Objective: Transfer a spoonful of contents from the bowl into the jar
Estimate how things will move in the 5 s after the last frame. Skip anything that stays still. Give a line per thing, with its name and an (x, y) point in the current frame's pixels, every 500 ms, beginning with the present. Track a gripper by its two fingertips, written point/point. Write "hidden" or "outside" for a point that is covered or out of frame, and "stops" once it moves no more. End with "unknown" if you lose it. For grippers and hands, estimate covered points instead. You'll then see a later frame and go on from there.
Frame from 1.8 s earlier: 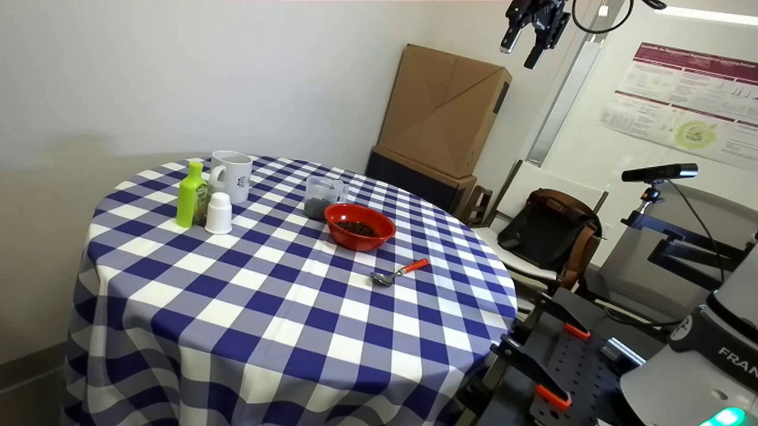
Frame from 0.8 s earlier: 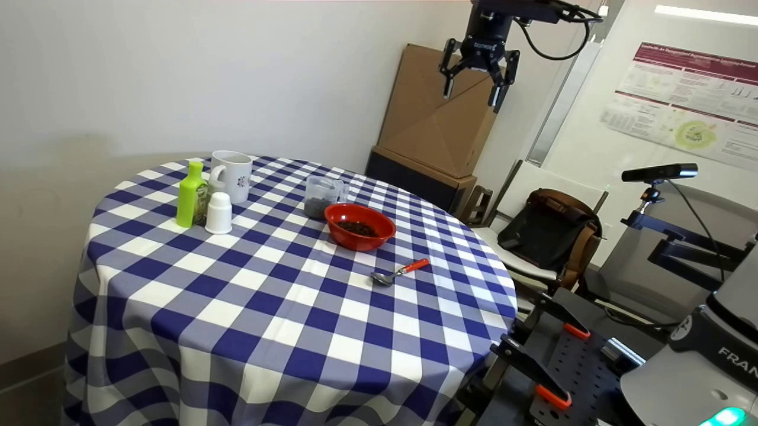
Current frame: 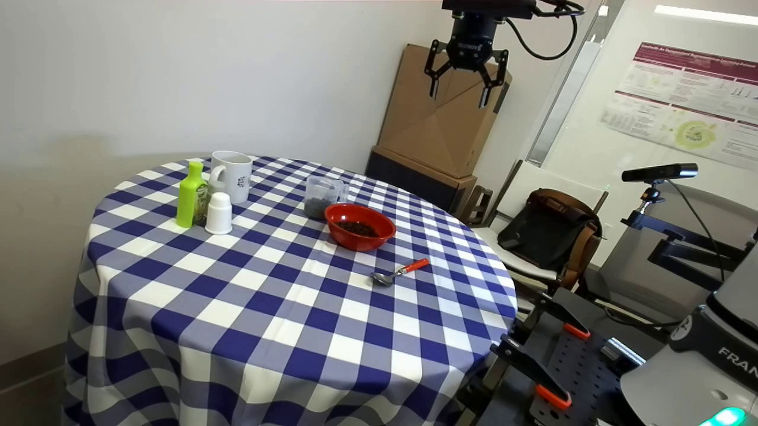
red-handled metal spoon: (399, 272) (399, 272) (399, 272) (399, 272) (399, 272) (399, 272) (399, 272) (399, 272) (397, 270) (393, 268) (394, 247)
gripper: (478, 108)/(435, 101) (465, 140)/(426, 129) (464, 179)/(430, 166) (459, 215)/(429, 201) (452, 237)/(424, 222) (441, 251)/(414, 235) (438, 263)/(411, 247) (434, 270)/(409, 256) (422, 266)/(414, 261) (419, 263)/(413, 260) (414, 254)/(408, 250)

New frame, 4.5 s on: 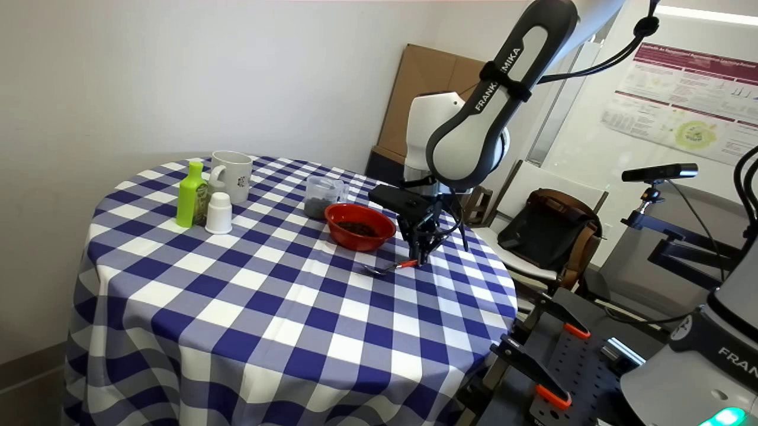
red-handled metal spoon: (393, 267) (394, 246) (394, 224) (396, 200) (398, 179) (389, 193) (379, 189) (376, 199) (375, 211) (377, 216) (378, 217)
gripper: (419, 263)/(413, 260) (414, 252)/(408, 249) (417, 234)/(410, 230) (422, 191)/(415, 187) (426, 160)/(420, 156) (420, 170)/(414, 166) (406, 162)/(400, 158) (400, 178)/(394, 174) (396, 185)/(390, 181) (399, 189)/(392, 186) (399, 192)/(393, 188)

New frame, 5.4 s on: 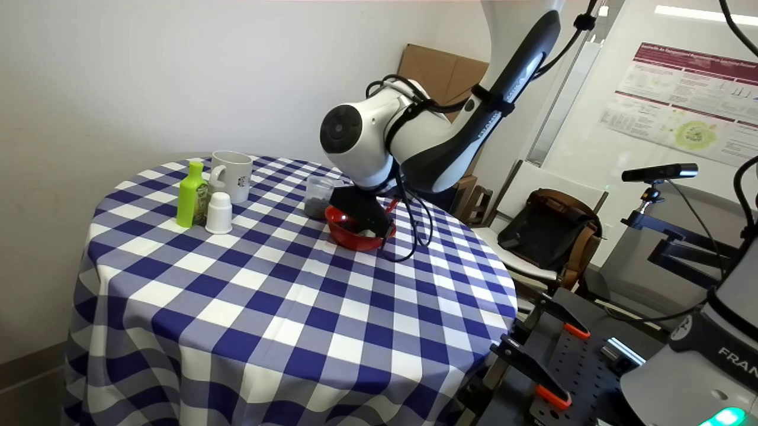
red-handled metal spoon: (379, 220) (381, 225) (381, 227) (379, 229) (377, 229) (374, 225) (372, 222) (373, 219) (375, 215) (375, 211) (367, 197)
spoonful of dark beans: (359, 232) hidden hidden hidden (359, 237) (358, 234) (357, 232) (357, 228) (358, 224) (357, 219) (350, 203)
gripper: (400, 197)/(394, 193) (404, 207)/(398, 203) (404, 208)/(398, 205) (400, 213)/(394, 208) (395, 213)/(390, 209) (399, 208)/(393, 204) (399, 204)/(394, 200) (403, 204)/(398, 200) (405, 201)/(400, 197) (404, 198)/(399, 194) (398, 186)/(393, 181)

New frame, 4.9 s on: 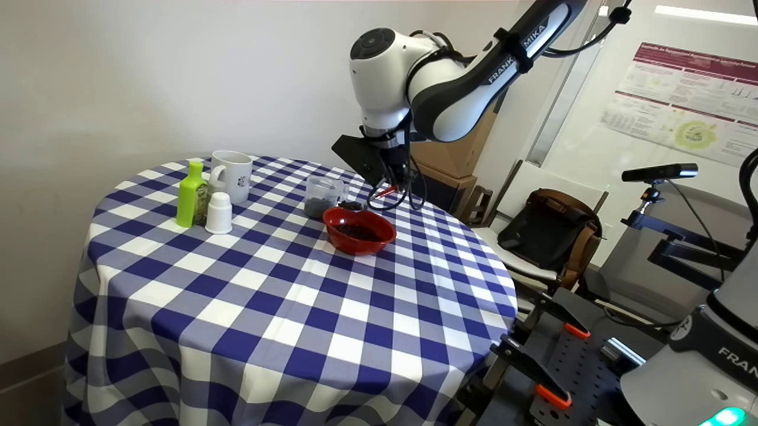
red-handled metal spoon: (368, 199) (361, 182) (358, 172) (357, 163) (349, 165) (340, 169) (338, 170) (338, 169) (338, 173) (340, 170) (342, 163)
spoonful of dark beans: (351, 206) (343, 187) (341, 177) (339, 167) (332, 169) (325, 171) (322, 173) (322, 172) (324, 178) (324, 176) (326, 170)
gripper: (399, 188)/(394, 184) (392, 173)/(387, 168) (389, 160)/(384, 156) (387, 154)/(382, 150) (381, 155)/(377, 151) (374, 157)/(369, 153) (371, 159)/(367, 155) (373, 156)/(369, 152) (371, 159)/(367, 155) (372, 157)/(367, 152) (370, 143)/(366, 138)

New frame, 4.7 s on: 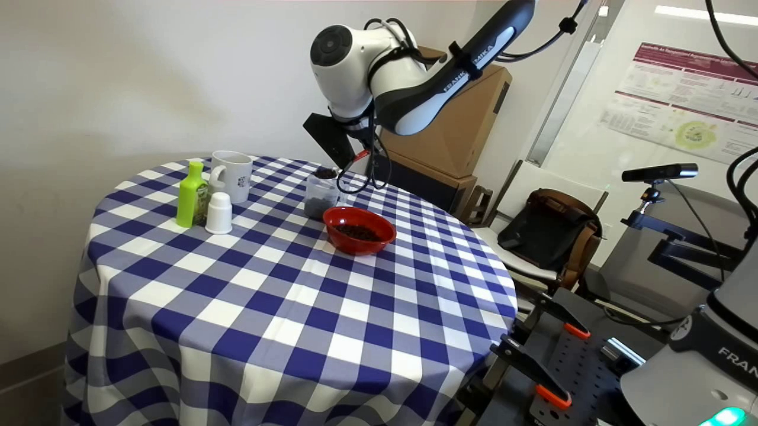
red-handled metal spoon: (341, 167) (343, 160) (346, 152) (348, 151) (347, 149) (347, 147) (347, 146) (347, 146) (351, 149) (364, 160) (384, 167)
spoonful of dark beans: (324, 173) (327, 167) (329, 162) (331, 162) (330, 160) (326, 173) (322, 191) (319, 205) stops
gripper: (371, 151)/(366, 146) (370, 137)/(366, 132) (373, 135)/(369, 130) (376, 135)/(372, 131) (374, 131)/(369, 126) (374, 127)/(369, 122) (374, 124)/(369, 119) (373, 121)/(367, 116) (375, 129)/(369, 125) (391, 140)/(387, 135) (404, 141)/(400, 136)

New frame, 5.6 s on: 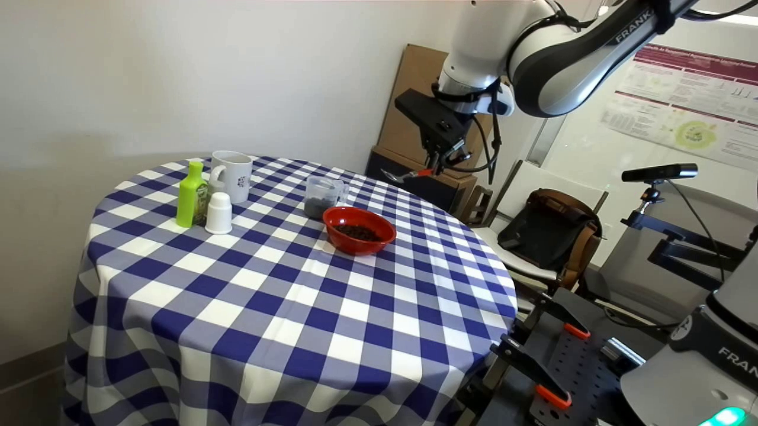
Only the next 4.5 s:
red-handled metal spoon: (407, 176) (425, 215) (425, 237) (420, 256) (416, 272) stops
gripper: (433, 173)/(427, 168) (452, 212)/(445, 207) (446, 235)/(439, 231) (443, 252)/(436, 248) (438, 264)/(432, 260) (437, 268)/(424, 258) (432, 261)/(403, 238) (439, 235)/(405, 214) (433, 214)/(395, 203) (414, 182)/(377, 173)

